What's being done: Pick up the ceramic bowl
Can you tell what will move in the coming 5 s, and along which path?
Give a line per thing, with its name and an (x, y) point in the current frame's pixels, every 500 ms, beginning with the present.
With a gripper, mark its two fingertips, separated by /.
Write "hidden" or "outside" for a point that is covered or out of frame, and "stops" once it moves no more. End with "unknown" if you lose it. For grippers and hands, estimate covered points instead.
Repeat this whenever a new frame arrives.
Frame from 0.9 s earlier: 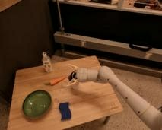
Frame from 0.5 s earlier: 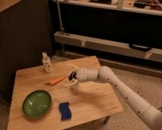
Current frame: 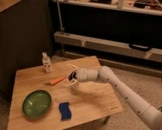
robot's right gripper: (64, 83)/(65, 65) (64, 83)/(65, 65) (64, 83)/(65, 65) (65, 82)/(66, 63) (66, 75)/(64, 54) (66, 74)/(63, 53) (61, 76)/(53, 57) (54, 82)/(33, 72) (52, 91)/(33, 81) (51, 97)/(33, 87) (53, 98)/(36, 88)

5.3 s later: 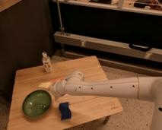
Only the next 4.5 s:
green ceramic bowl: (37, 104) (37, 104) (37, 104) (37, 104) (37, 104) (37, 104) (37, 104) (33, 105) (31, 105) (31, 103)
robot's right gripper: (53, 98)/(38, 87) (54, 96)/(39, 86) (54, 96)/(39, 88) (54, 97)/(39, 91) (52, 97)/(36, 93) (50, 97)/(35, 95) (49, 99)/(33, 97) (45, 99)/(37, 98) (46, 100)/(38, 99) (44, 100)/(41, 99)

